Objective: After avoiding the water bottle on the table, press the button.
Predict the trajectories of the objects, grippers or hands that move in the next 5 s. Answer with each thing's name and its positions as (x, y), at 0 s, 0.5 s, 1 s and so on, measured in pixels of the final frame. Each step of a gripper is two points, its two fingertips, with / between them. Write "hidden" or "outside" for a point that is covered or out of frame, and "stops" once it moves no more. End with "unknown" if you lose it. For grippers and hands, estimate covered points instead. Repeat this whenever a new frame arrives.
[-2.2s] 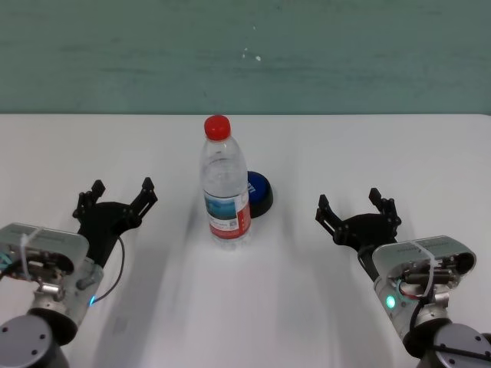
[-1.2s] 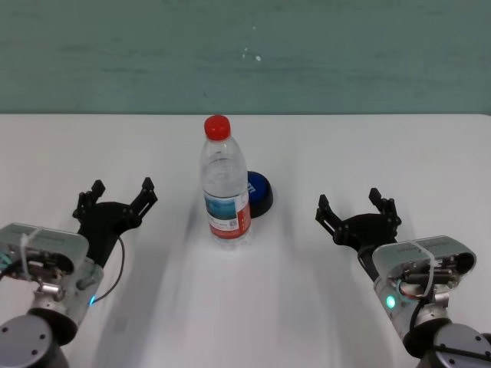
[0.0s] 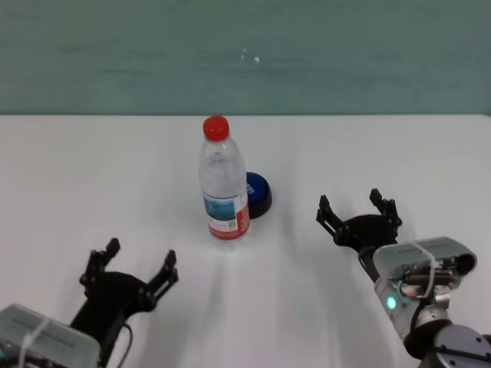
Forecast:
robot's left gripper: (108, 226)/(162, 246) (113, 239)/(164, 263) (118, 224)/(167, 248) (133, 213)/(180, 238) (147, 208)/(193, 234) (156, 204)/(202, 231) (160, 199)/(207, 226) (161, 198)/(208, 226) (149, 204)/(197, 231) (122, 208)/(171, 237) (95, 203)/(144, 230)

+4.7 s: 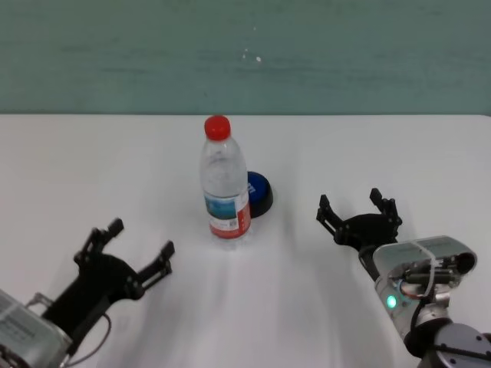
robot's left gripper: (111, 208)/(161, 236) (86, 199)/(135, 225) (82, 185)/(128, 208) (99, 167)/(143, 190) (118, 147)/(160, 170) (138, 132)/(178, 155) (154, 131)/(193, 155) (164, 135)/(202, 158) (163, 135)/(201, 159) (149, 135)/(189, 158) (126, 144)/(169, 167)

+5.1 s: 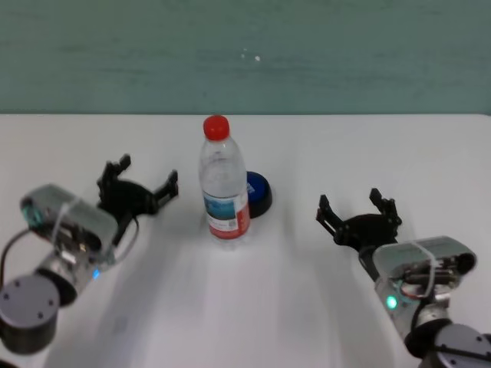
robot's left gripper: (122, 148)/(166, 171) (114, 168)/(161, 192) (115, 187)/(164, 211) (118, 204)/(167, 228) (108, 202)/(158, 223) (106, 207)/(156, 227) stops
robot's right gripper: (322, 192)/(370, 186) (322, 192)/(370, 186) (322, 192)/(370, 186) (322, 192)/(370, 186) (322, 192)/(370, 186) (322, 192)/(370, 186) (322, 192)/(370, 186) (322, 192)/(370, 186) (322, 192)/(370, 186) (313, 196)/(361, 186) (292, 212)/(338, 195)

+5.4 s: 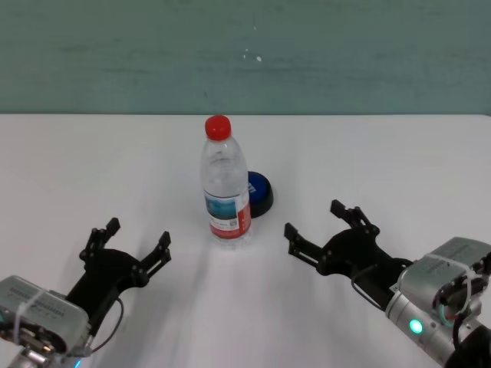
robot's right gripper: (283, 223)/(327, 201) (283, 238)/(323, 212) (292, 240)/(331, 215) (293, 236)/(333, 211) (293, 235)/(333, 210) (302, 232)/(343, 207) (330, 221)/(371, 194) (339, 206)/(379, 179) (339, 189)/(376, 163) (335, 169)/(371, 145) (317, 156)/(350, 133)

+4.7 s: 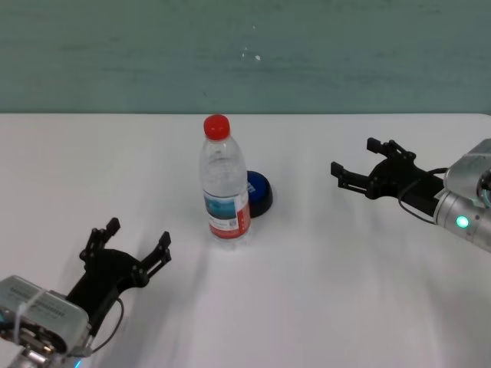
robot's right gripper: (329, 162)/(363, 139) (309, 155)/(342, 132) (293, 157)/(324, 133) (285, 157)/(315, 133) (282, 161)/(312, 137) (279, 167)/(308, 142) (276, 167)/(304, 142) (271, 164)/(298, 139) (266, 163)/(293, 138) (261, 163)/(288, 139) (258, 168)/(285, 144)

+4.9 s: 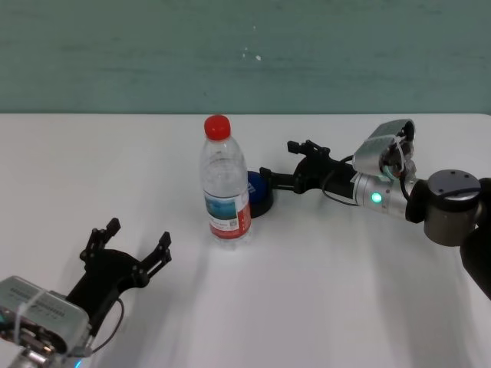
robot's right gripper: (258, 167)/(285, 143) (259, 174)/(286, 152) (263, 179)/(289, 157) (262, 178)/(288, 155) (260, 175)/(286, 151) (256, 173)/(282, 149) (251, 170)/(276, 147) (247, 175)/(272, 153) (247, 173)/(272, 150) (248, 161)/(274, 136) (259, 163)/(287, 136)

